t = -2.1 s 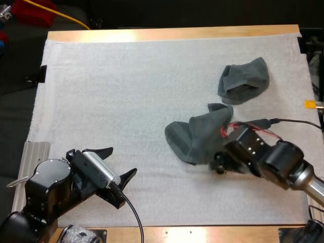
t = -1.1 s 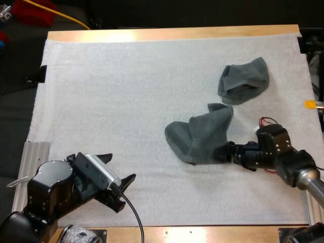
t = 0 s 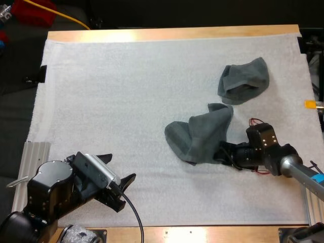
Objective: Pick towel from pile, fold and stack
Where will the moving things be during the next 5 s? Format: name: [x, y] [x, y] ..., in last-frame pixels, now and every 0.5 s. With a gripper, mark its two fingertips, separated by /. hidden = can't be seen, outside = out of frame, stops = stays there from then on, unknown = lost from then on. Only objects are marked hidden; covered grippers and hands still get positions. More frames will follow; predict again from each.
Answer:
dark grey towel: [200, 136] [200, 136] [210, 146] [217, 154] [217, 154] [217, 154] [217, 154] [217, 154] [215, 153] [209, 149] [197, 141]
robot's left gripper: [115, 157]/[136, 172] [115, 157]/[136, 172] [115, 157]/[136, 172] [142, 152]/[159, 164] [160, 142]/[176, 149] [170, 146]/[185, 149] [176, 146]/[189, 146] [180, 148]/[193, 146] [185, 149]/[187, 148] [179, 144]/[179, 144] [162, 123]/[162, 123]
robot's right gripper: [215, 156]/[223, 158] [220, 158]/[221, 158] [243, 175]/[243, 174] [255, 183]/[255, 183] [255, 183]/[255, 183] [254, 182]/[254, 182] [254, 182]/[254, 182] [253, 180]/[253, 180] [253, 180]/[253, 180] [244, 149]/[244, 149] [243, 116]/[243, 115]

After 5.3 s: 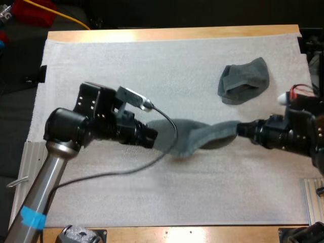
dark grey towel: [190, 137] [181, 163] [179, 180] [182, 183] [183, 177] [183, 168] [182, 163] [182, 160] stops
robot's left gripper: [159, 129]/[159, 129] [147, 152]/[147, 152] [140, 173]/[140, 173] [140, 178]/[140, 179] [146, 160]/[147, 160] [149, 146]/[149, 146] [148, 125]/[148, 124] [148, 125]/[152, 120] [145, 116]/[151, 99] [142, 112]/[146, 97] [131, 118]/[143, 111]
robot's right gripper: [238, 125]/[238, 125] [230, 158]/[231, 158] [231, 186]/[231, 186] [226, 179]/[226, 179] [214, 147]/[215, 147] [211, 129]/[212, 129] [219, 115]/[219, 115] [216, 113]/[217, 113] [208, 99]/[220, 105] [203, 97]/[219, 99] [213, 118]/[229, 115]

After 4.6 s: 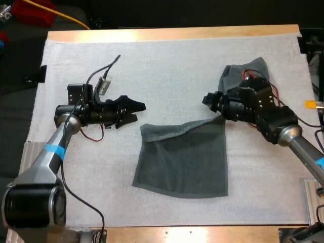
robot's left gripper: [141, 112]/[147, 99] [129, 121]/[143, 116] [120, 129]/[138, 130] [116, 131]/[135, 133] [116, 131]/[135, 133] [116, 133]/[135, 135] [117, 133]/[136, 135] [117, 134]/[136, 135] [119, 137]/[137, 139] [117, 143]/[135, 146] [113, 156]/[131, 160]
robot's right gripper: [204, 101]/[221, 101] [216, 120]/[229, 117] [201, 139]/[202, 138] [192, 140]/[193, 140] [182, 143]/[182, 143] [174, 144]/[174, 144] [166, 135]/[166, 135] [166, 103]/[176, 102] [171, 103]/[192, 97] [193, 131]/[216, 122] [224, 157]/[249, 144]

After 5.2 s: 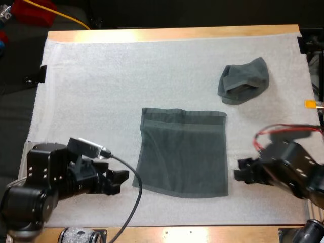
robot's left gripper: [111, 164]/[129, 168] [111, 178]/[129, 181] [111, 179]/[129, 182] [111, 179]/[129, 182] [111, 179]/[129, 181] [111, 179]/[129, 181] [111, 179]/[129, 181] [111, 179]/[129, 181] [111, 179]/[129, 181] [115, 180]/[134, 181] [126, 169]/[144, 166]
robot's right gripper: [240, 164]/[266, 151] [256, 177]/[283, 164] [242, 186]/[265, 174] [227, 193]/[246, 185] [223, 192]/[239, 187] [218, 187]/[233, 184] [212, 191]/[226, 188] [214, 191]/[225, 190] [220, 194]/[223, 194] [224, 195]/[225, 195] [225, 195]/[227, 195]

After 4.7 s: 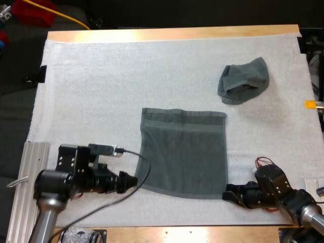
dark grey towel: [183, 153] [183, 153] [183, 153] [183, 153] [183, 155] [182, 160] [183, 167] [183, 161] [183, 152] [184, 147] [184, 145]
robot's left gripper: [119, 177]/[138, 176] [129, 170]/[146, 167] [136, 174]/[152, 169] [143, 179]/[156, 177] [143, 183]/[144, 182] [145, 198]/[146, 198] [148, 207]/[150, 207] [155, 194]/[156, 194] [156, 162]/[157, 162] [146, 140]/[147, 140] [141, 135]/[151, 132]
robot's right gripper: [225, 195]/[226, 195] [225, 195]/[227, 195] [226, 195]/[227, 195] [226, 195]/[227, 195] [222, 190]/[223, 190] [225, 193]/[227, 193] [232, 202]/[232, 202] [218, 182]/[218, 182] [206, 157]/[206, 157] [222, 136]/[222, 137] [225, 128]/[225, 128]

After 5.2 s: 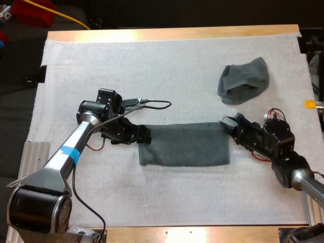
robot's left gripper: [137, 136]/[155, 131] [132, 131]/[151, 129] [126, 132]/[146, 133] [122, 138]/[142, 140] [127, 136]/[145, 136] stops
robot's right gripper: [223, 121]/[226, 123] [217, 117]/[228, 121] [227, 136]/[243, 137] [237, 144]/[257, 142] [248, 140]/[270, 137] [254, 136]/[271, 136] [244, 138]/[257, 140] [240, 139]/[253, 143] [209, 139]/[222, 142] [209, 143]/[216, 144] [222, 142]/[222, 142]

